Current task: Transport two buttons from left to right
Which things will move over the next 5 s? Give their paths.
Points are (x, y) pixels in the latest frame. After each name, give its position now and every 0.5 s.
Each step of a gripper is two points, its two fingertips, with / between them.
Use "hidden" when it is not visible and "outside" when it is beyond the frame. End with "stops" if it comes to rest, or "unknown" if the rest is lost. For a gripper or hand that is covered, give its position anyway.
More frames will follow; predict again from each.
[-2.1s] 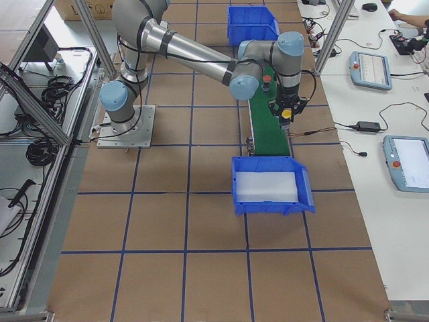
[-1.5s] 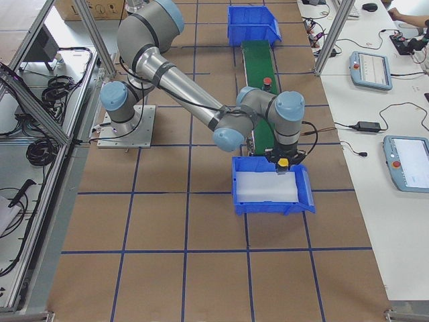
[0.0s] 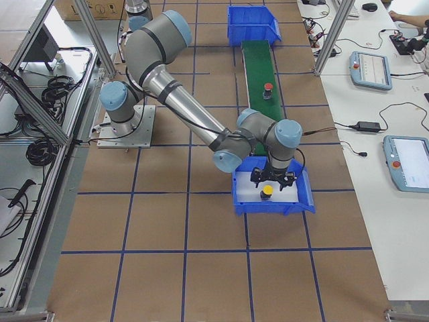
red push button: (267, 91) (268, 92) (269, 94) (269, 96) (269, 99) (269, 101) (269, 103) (269, 105) (270, 107) stops
robot's right gripper: (258, 186)/(280, 189) (258, 157)/(282, 160) (267, 125)/(288, 123) (266, 113)/(286, 111) (262, 109)/(281, 108) stops

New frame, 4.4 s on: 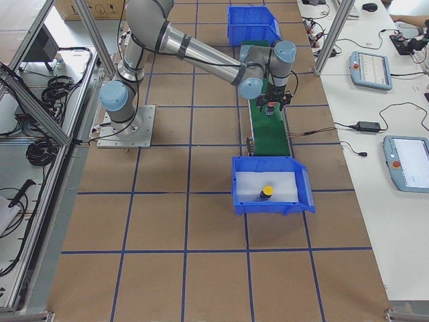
red push button: (270, 108) (270, 110) (271, 111) (271, 112) (272, 114) (280, 126) (282, 140) (274, 156) (267, 173) (263, 177) (261, 177)
robot's right gripper: (261, 111)/(280, 110) (261, 111)/(280, 110) (262, 110)/(280, 110) (264, 112)/(276, 112) (268, 113)/(275, 112) (279, 118)/(287, 118) (277, 151)/(286, 151) (268, 172)/(277, 172) (262, 179)/(270, 178) (258, 179)/(265, 179) (254, 177)/(271, 177)

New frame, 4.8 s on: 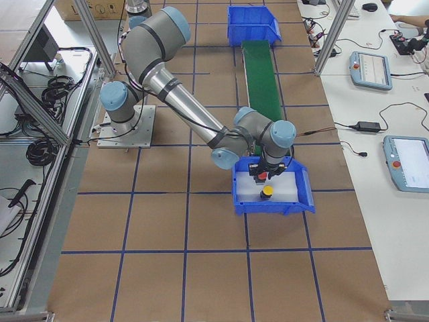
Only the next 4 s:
robot's right gripper: (256, 178)/(268, 178) (251, 167)/(274, 167) (241, 135)/(265, 140) (230, 104)/(250, 116) (233, 78)/(247, 94) (241, 54)/(248, 69) (248, 45)/(249, 59) stops

